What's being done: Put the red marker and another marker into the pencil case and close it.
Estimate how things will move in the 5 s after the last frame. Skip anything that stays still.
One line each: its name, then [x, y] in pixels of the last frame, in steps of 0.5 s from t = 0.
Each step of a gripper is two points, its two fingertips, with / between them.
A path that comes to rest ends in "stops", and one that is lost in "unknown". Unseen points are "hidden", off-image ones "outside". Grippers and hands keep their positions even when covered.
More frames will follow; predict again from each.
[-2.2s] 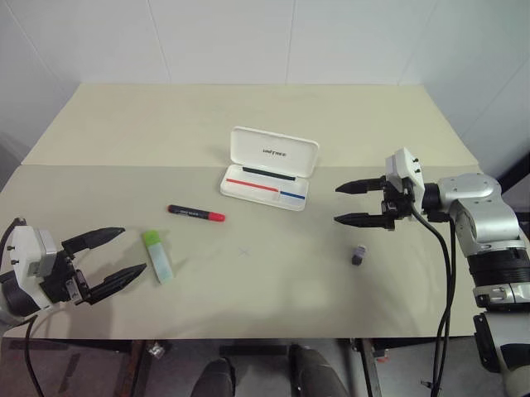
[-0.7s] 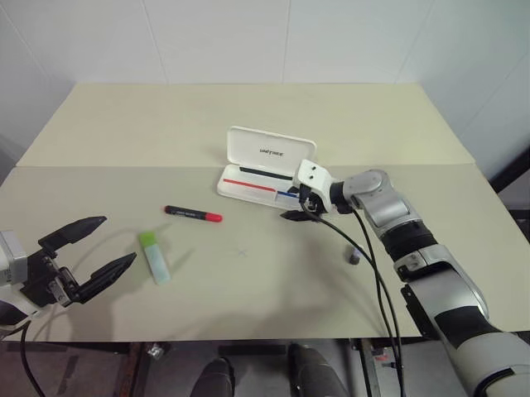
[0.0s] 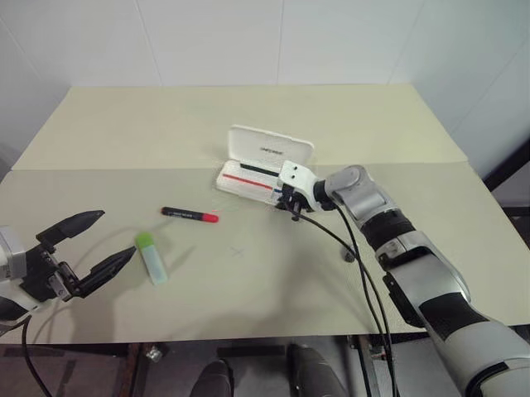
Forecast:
white pencil case: [265, 168] [273, 170] [276, 217] [276, 228] [278, 228] [279, 228] [279, 228] [280, 228] [282, 227] stops
black marker with red cap: [190, 215] [190, 215] [190, 215] [190, 215] [194, 214] [197, 213] [197, 213] [198, 214] [200, 214] [202, 214] [205, 207]
highlighter with green cap: [152, 258] [152, 258] [152, 258] [152, 258] [156, 257] [159, 256] [159, 256] [160, 255] [163, 253] [165, 251] [166, 250]
small grey and black eraser: [351, 254] [351, 254] hidden hidden hidden hidden hidden [361, 256] stops
left gripper: [104, 212]/[136, 247] [118, 209]/[146, 244] [116, 212]/[138, 248] [114, 213]/[136, 249] [118, 207]/[141, 241] [133, 196]/[152, 227] [161, 189]/[170, 217] [176, 196]/[183, 222] [178, 197]/[186, 221] [180, 199]/[188, 221] [184, 201]/[188, 214]
right gripper: [278, 198]/[275, 206] [293, 209]/[290, 217] [305, 249]/[304, 257] [299, 253]/[303, 279] [301, 240]/[306, 274] [306, 230]/[310, 268] [312, 233]/[313, 271] [318, 238]/[316, 275] [319, 233]/[317, 270] [321, 229]/[318, 266] [322, 227]/[320, 264]

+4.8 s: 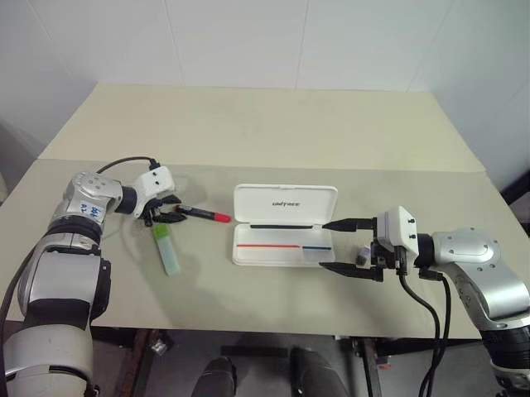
white pencil case: [286, 226] [286, 226] [286, 226] [282, 226] [280, 216] [279, 213] [279, 222] stops
black marker with red cap: [203, 214] [207, 197] [215, 127] [296, 162] [302, 195] [310, 220] [305, 231] [284, 230] [280, 238] [281, 235] [281, 233]
left gripper: [182, 202]/[187, 218] [185, 201]/[189, 208] [186, 133]/[192, 144] [262, 160]/[263, 171] [273, 193]/[276, 203] [281, 218]/[284, 226] [276, 229]/[279, 238] [261, 223]/[265, 238] [249, 218]/[258, 243] [189, 213]/[219, 216] [128, 209]/[180, 189]
right gripper: [321, 227]/[319, 264] [322, 227]/[320, 265] [344, 219]/[341, 254] [358, 210]/[354, 241] [360, 216]/[356, 247] [361, 218]/[357, 249] [360, 214]/[355, 245] [358, 213]/[353, 243] [356, 212]/[351, 242] [347, 205]/[344, 234] [338, 198]/[337, 226]

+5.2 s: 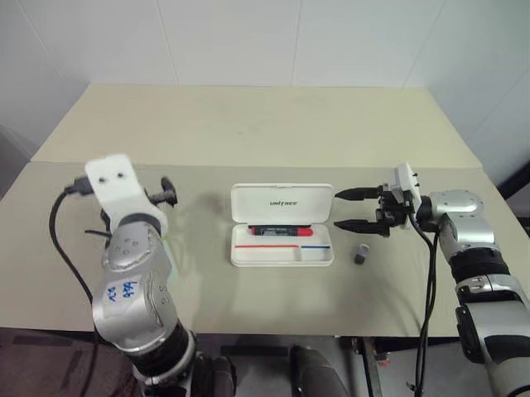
highlighter with green cap: [161, 252] hidden [161, 252] hidden hidden [161, 252] [161, 250] [167, 181] [219, 157] [291, 208] [285, 245]
left gripper: [104, 207]/[165, 178] [110, 229]/[169, 200] [107, 212]/[169, 200] [116, 230]/[176, 219] [127, 257]/[183, 242] [130, 261]/[177, 246] [152, 244]/[170, 239] [162, 171]/[179, 173] [217, 146]/[230, 157] [292, 198]/[299, 216] [290, 235]/[295, 251]
right gripper: [335, 195]/[334, 223] [333, 198]/[333, 225] [333, 200]/[332, 227] [333, 202]/[332, 229] [334, 203]/[333, 231] [335, 203]/[335, 230] [336, 203]/[335, 231] [338, 200]/[337, 228] [340, 202]/[338, 230] [345, 208]/[343, 236] [353, 210]/[350, 239]

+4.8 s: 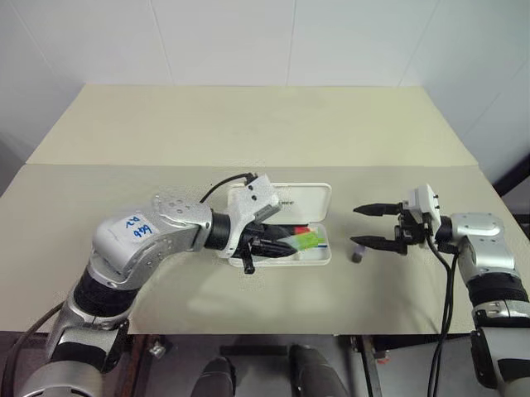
highlighter with green cap: [288, 244] [279, 246] [270, 248] [264, 249] [264, 252] stops
small grey and black eraser: [359, 253] [359, 253] [359, 253] [359, 253] [359, 253] [359, 253] [359, 253] [362, 254] [366, 254] [364, 243] [348, 228]
left gripper: [293, 234]/[298, 251] [285, 236]/[290, 253] [277, 239]/[281, 254] [270, 234]/[274, 253] [271, 213]/[278, 244] [269, 199]/[281, 238] [243, 204]/[245, 251] [236, 214]/[235, 263] [242, 215]/[241, 264] stops
right gripper: [353, 210]/[349, 238] [354, 210]/[351, 239] [355, 211]/[352, 240] [356, 211]/[353, 242] [362, 218]/[357, 246] [367, 227]/[358, 251] [365, 225]/[345, 241] [378, 232]/[354, 245] [373, 247]/[355, 258] [367, 246]/[361, 246] [355, 230]/[353, 233]

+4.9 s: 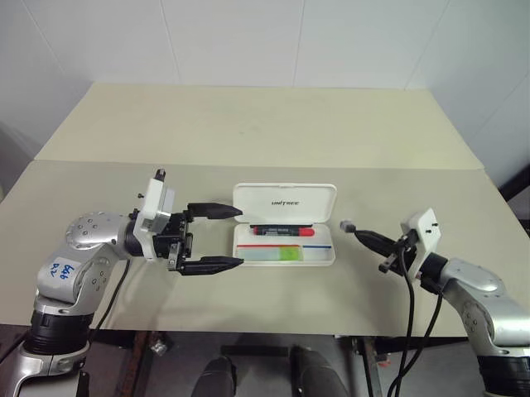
small grey and black eraser: [350, 227] [341, 229] [323, 235] [320, 240] [317, 251] [320, 253] [320, 253] [312, 251] [317, 254] stops
left gripper: [243, 213]/[244, 261] [235, 215]/[237, 263] [205, 239]/[205, 287] [181, 234]/[185, 280] [180, 232]/[185, 278] [180, 229]/[185, 275] [181, 227]/[185, 272] [181, 226]/[187, 270] [181, 199]/[190, 241] [187, 184]/[190, 194] [218, 183]/[223, 203]
right gripper: [356, 231]/[354, 233] [351, 228]/[349, 231] [332, 235]/[330, 237] [330, 236]/[329, 238] [327, 247]/[325, 250] [330, 237]/[328, 264] [335, 227]/[332, 255] [325, 225]/[323, 252] [347, 213]/[343, 242] [354, 208]/[352, 240] [355, 206]/[350, 238]

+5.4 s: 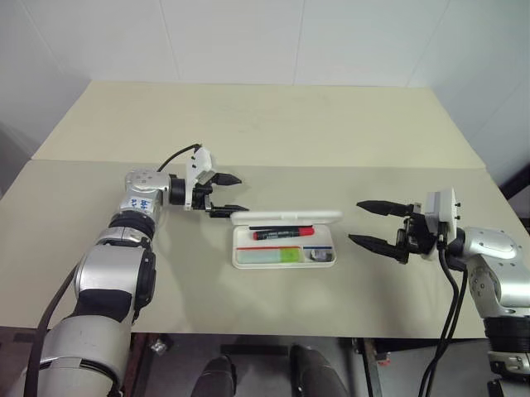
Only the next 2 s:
left gripper: [242, 182]/[249, 211] [256, 193]/[254, 222] [267, 203]/[257, 235] [281, 214]/[263, 246] [268, 205]/[255, 240]
right gripper: [356, 204]/[348, 236] [371, 193]/[364, 224] [385, 179]/[379, 209] [394, 169]/[388, 198] [387, 171]/[381, 200]

